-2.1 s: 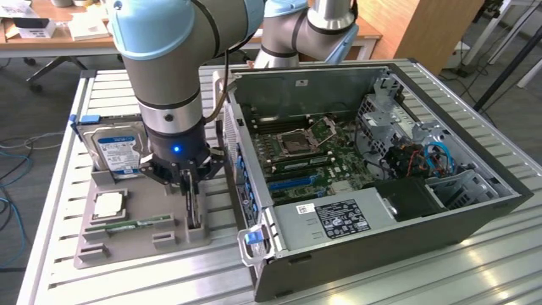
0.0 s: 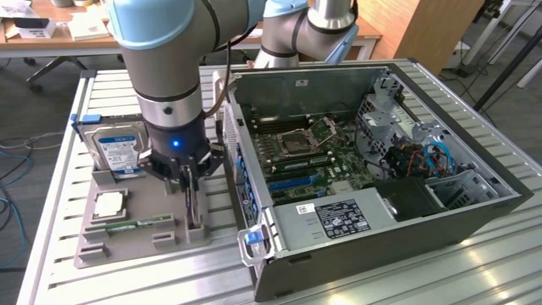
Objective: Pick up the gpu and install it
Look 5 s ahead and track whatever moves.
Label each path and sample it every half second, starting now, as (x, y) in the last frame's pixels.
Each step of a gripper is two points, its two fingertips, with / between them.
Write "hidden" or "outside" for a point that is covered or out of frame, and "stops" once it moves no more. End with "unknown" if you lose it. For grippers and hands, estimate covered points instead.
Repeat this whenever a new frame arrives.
graphics card: (191, 190) (189, 184) (188, 176) (186, 168) (185, 159) (184, 149) (182, 141) (181, 134) (181, 127) (179, 119) (178, 109)
gripper: (196, 188)/(187, 190) (195, 183)/(186, 184) (194, 176)/(184, 177) (193, 167)/(183, 168) (192, 158)/(181, 159) (190, 149)/(179, 150) (189, 140)/(178, 141) (188, 134)/(177, 135) (187, 128)/(175, 129) (186, 120)/(174, 121) (185, 111)/(172, 112)

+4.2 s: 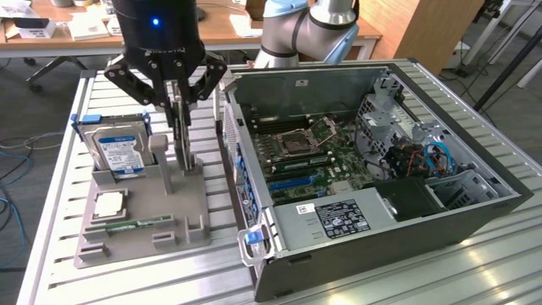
graphics card: (180, 125) (179, 115) (177, 106) (176, 97) (175, 89) (176, 85) (180, 84) (192, 83) (208, 83) (226, 84) (244, 84)
gripper: (187, 125)/(175, 126) (185, 116)/(173, 117) (184, 108)/(171, 109) (183, 99)/(170, 100) (182, 92)/(169, 93) (182, 88)/(168, 89) (185, 88)/(172, 89) (197, 87)/(184, 88) (214, 86)/(201, 87) (231, 84)/(219, 85) (248, 83)/(236, 84)

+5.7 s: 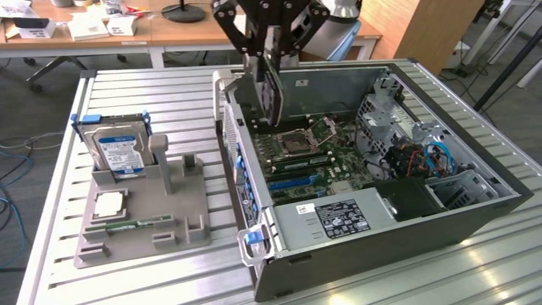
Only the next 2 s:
graphics card: (268, 85) (283, 85) (298, 85) (313, 85) (328, 85)
gripper: (271, 82)/(259, 82) (286, 80)/(275, 81) (301, 79)/(291, 80) (316, 79)/(305, 79) (330, 78)/(320, 78)

